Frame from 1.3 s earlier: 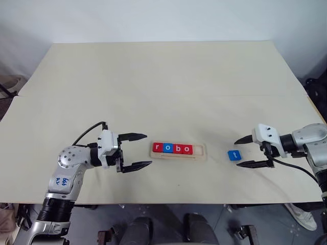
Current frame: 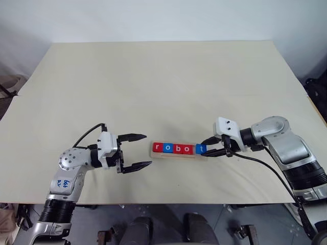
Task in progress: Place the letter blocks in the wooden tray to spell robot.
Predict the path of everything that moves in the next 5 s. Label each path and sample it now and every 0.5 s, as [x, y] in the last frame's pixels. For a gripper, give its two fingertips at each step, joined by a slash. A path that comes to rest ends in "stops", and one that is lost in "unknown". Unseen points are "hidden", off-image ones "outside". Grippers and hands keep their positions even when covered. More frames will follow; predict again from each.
left gripper: [147, 136]/[152, 161] [147, 138]/[152, 162] [147, 137]/[152, 162] [147, 136]/[152, 161] [146, 136]/[152, 161] [146, 136]/[152, 161] [141, 136]/[147, 161] [134, 136]/[140, 161] [124, 137]/[130, 160] [121, 134]/[129, 157] [119, 132]/[128, 154]
right gripper: [201, 143]/[201, 155] [197, 144]/[197, 156] [205, 136]/[205, 156] [202, 144]/[202, 151] [200, 147]/[200, 149] [195, 137]/[195, 139] [201, 135]/[201, 142] [214, 144]/[214, 158] [229, 150]/[227, 176] [229, 144]/[226, 170] [229, 138]/[225, 163]

